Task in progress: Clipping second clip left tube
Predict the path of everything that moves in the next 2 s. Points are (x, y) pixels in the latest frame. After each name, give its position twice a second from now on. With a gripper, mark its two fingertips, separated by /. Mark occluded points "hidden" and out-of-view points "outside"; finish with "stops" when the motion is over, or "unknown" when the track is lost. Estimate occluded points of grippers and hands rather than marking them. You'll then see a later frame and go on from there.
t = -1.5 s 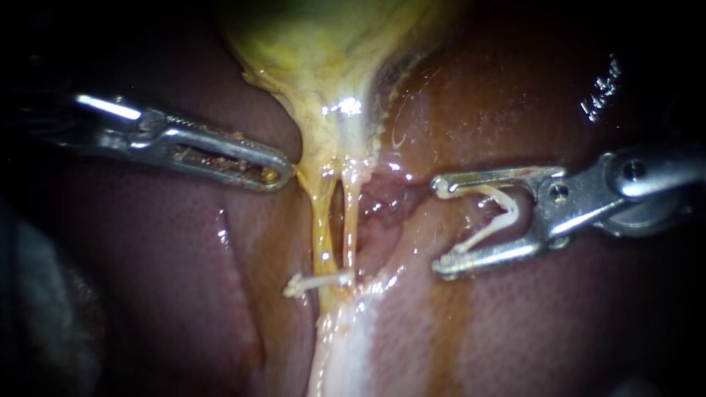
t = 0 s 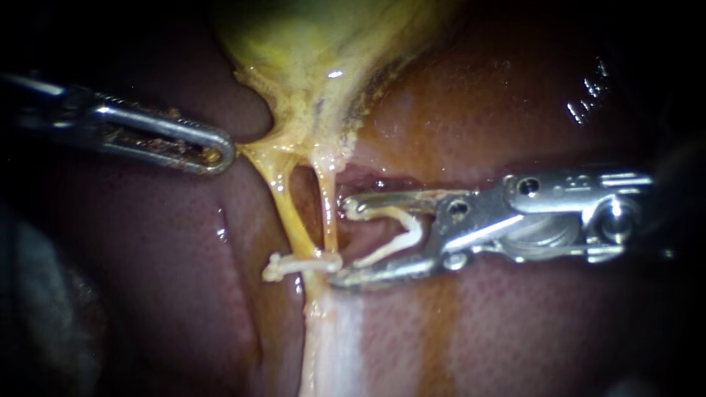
white surgical clip: (388, 232) (357, 244) (330, 253) (300, 259) (287, 276)
white surgical clip: (301, 266) (301, 266) (300, 266) (298, 268) (291, 283)
right gripper: (342, 206)/(330, 283) (317, 220)/(301, 287) (292, 229)/(279, 292) (261, 236)/(250, 299) (243, 255)/(232, 317)

